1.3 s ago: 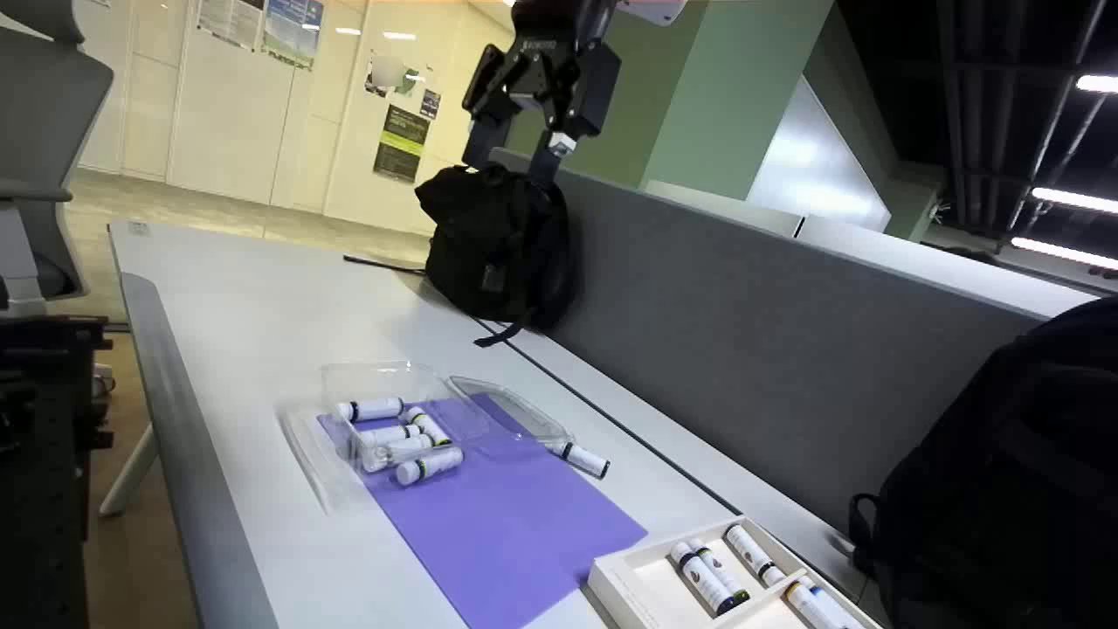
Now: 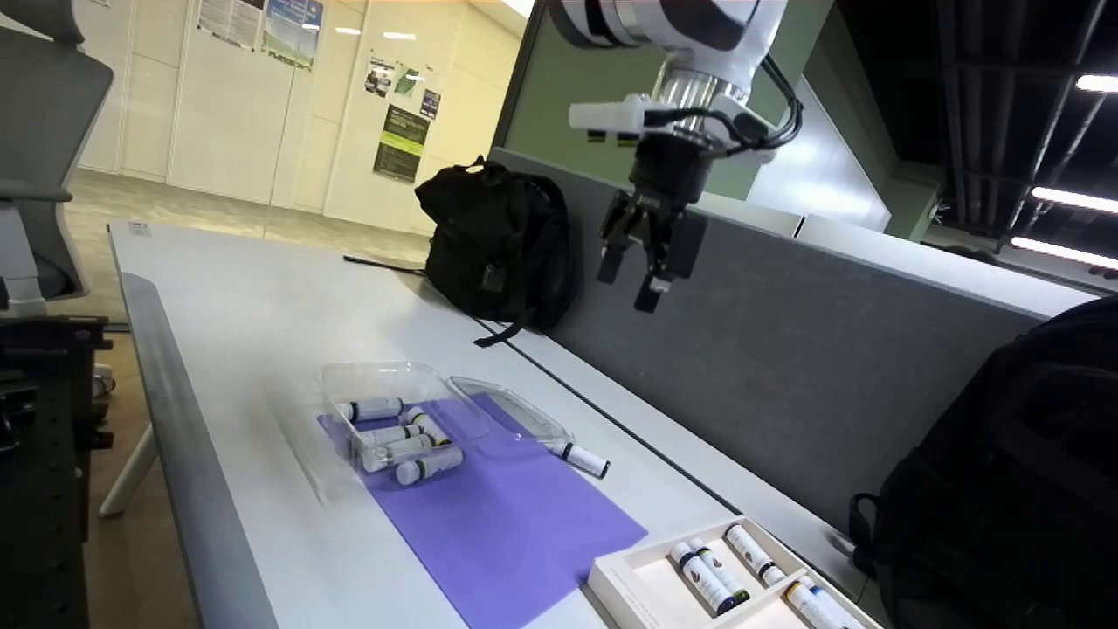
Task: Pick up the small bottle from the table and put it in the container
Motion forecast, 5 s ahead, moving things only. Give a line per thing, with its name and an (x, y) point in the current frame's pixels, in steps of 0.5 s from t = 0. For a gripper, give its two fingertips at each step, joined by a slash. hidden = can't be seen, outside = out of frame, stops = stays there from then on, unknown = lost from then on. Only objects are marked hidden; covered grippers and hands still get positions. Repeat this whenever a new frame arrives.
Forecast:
small white bottle: (580, 458) (580, 458) (580, 458) (580, 458) (580, 458) (580, 458) (580, 456) (599, 440) (594, 380) (516, 353) (434, 353)
gripper: (643, 309)/(605, 282) (658, 382)/(645, 352) (614, 405)/(625, 383) (587, 416)/(605, 398) (587, 426)/(605, 408) (590, 466)/(610, 447) (582, 478)/(594, 465) (599, 461)/(605, 454) (605, 397)/(607, 390) (521, 367)/(520, 363) (431, 373)/(428, 373)

